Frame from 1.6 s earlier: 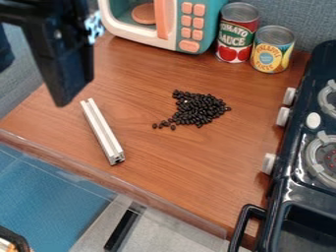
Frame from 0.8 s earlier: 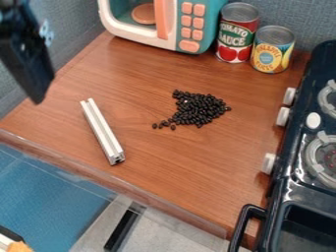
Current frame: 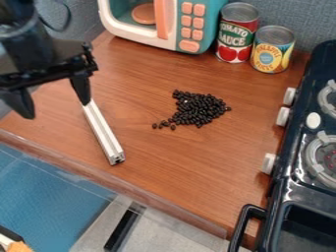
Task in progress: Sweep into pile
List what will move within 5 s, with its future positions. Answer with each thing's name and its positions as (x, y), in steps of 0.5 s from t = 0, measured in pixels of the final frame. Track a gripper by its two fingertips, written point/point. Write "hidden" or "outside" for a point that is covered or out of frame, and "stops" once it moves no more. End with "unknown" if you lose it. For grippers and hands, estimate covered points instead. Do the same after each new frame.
silver aluminium bar: (102, 132) (102, 132) (102, 132) (102, 132) (102, 132) (102, 132) (102, 132) (103, 131) (111, 127) (126, 120) (141, 115)
black robot gripper: (30, 118)/(86, 104) (47, 126)/(96, 112) (63, 134)/(107, 120) (73, 138)/(114, 125) (79, 141)/(119, 128) (85, 138)/(119, 127) (91, 137)/(116, 128) (94, 135)/(113, 129) (101, 132)/(120, 125) (117, 125)/(135, 117) (132, 120)/(150, 112)

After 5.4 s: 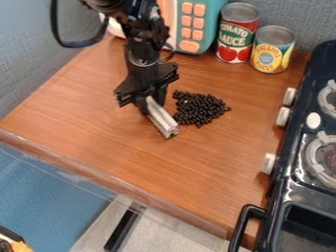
silver aluminium bar: (153, 110) (170, 105) (186, 100) (193, 99) (196, 126) (162, 90) (144, 101) (159, 135) (174, 168) (178, 163) (183, 157)
pile of black beans: (198, 109) (204, 108) (210, 108) (215, 107) stops
black robot gripper: (145, 115)/(161, 106) (162, 110)/(177, 101) (179, 105)/(194, 96) (186, 104)/(201, 95) (186, 129)/(204, 122) (151, 98)/(173, 87) (134, 110)/(157, 98) (152, 143)/(170, 129) (170, 177)/(183, 160) (174, 171)/(186, 155) (179, 165)/(190, 149)

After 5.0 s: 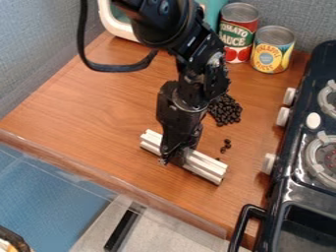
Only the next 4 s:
silver aluminium bar: (183, 157) (190, 144) (197, 130) (201, 122) (205, 114) (184, 101) (155, 113) (143, 119) (136, 123)
black robot gripper: (179, 165)/(190, 149) (187, 153)/(196, 138) (195, 139)/(202, 124) (198, 131)/(205, 117) (201, 124)/(207, 109) (179, 110)/(190, 94) (146, 119)/(163, 108) (134, 125)/(152, 117) (127, 129)/(146, 122)

